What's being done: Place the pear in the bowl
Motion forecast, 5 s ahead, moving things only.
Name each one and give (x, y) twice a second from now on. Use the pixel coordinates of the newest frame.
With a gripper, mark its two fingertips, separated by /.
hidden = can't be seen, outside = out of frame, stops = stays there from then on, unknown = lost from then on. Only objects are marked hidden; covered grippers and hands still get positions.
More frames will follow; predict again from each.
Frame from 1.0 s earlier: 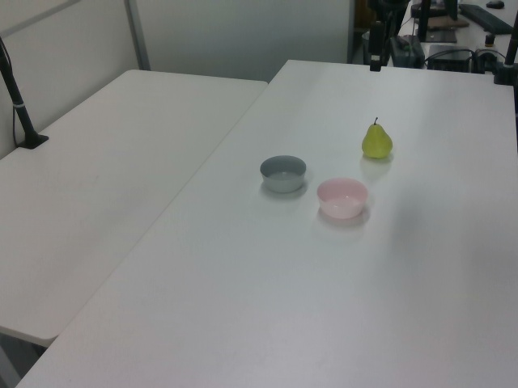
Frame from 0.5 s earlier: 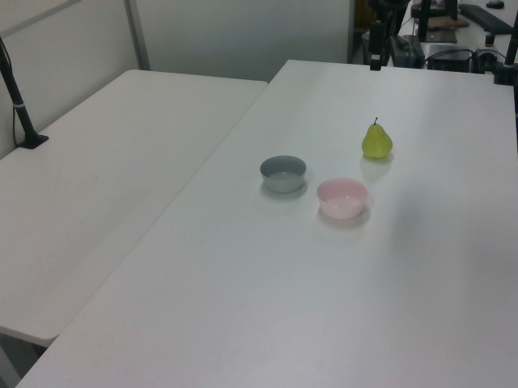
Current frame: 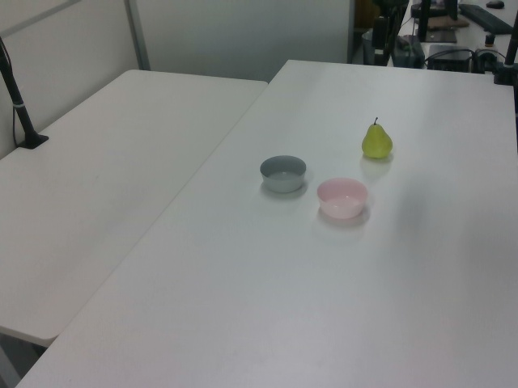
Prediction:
green pear: (376, 142) (376, 142) (376, 142) (376, 142) (376, 142) (375, 142) (373, 119) (376, 69) (367, 76) (351, 105) (346, 140)
gripper: (389, 49)/(380, 64) (399, 51)/(394, 67) (393, 84)/(388, 100) (388, 112)/(384, 129) (382, 135)/(379, 152) (379, 138)/(376, 153) (378, 114)/(375, 128) (381, 68)/(377, 80) (373, 71)/(368, 84) (356, 103)/(351, 118) (351, 136)/(348, 152)

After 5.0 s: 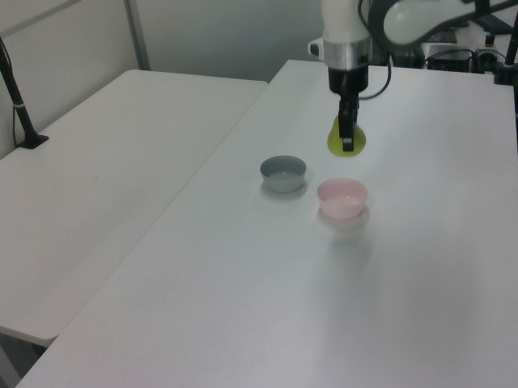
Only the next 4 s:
green pear: (346, 137) (341, 174) (341, 177) (344, 178) (342, 180) (341, 184) (343, 192) stops
gripper: (352, 132)/(349, 148) (346, 170)/(343, 187) (346, 174)/(343, 191) (349, 175)/(345, 192) (347, 175)/(343, 192) (346, 177)/(342, 195) (346, 173)/(342, 195) (352, 141)/(346, 163) (383, 77)/(371, 97)

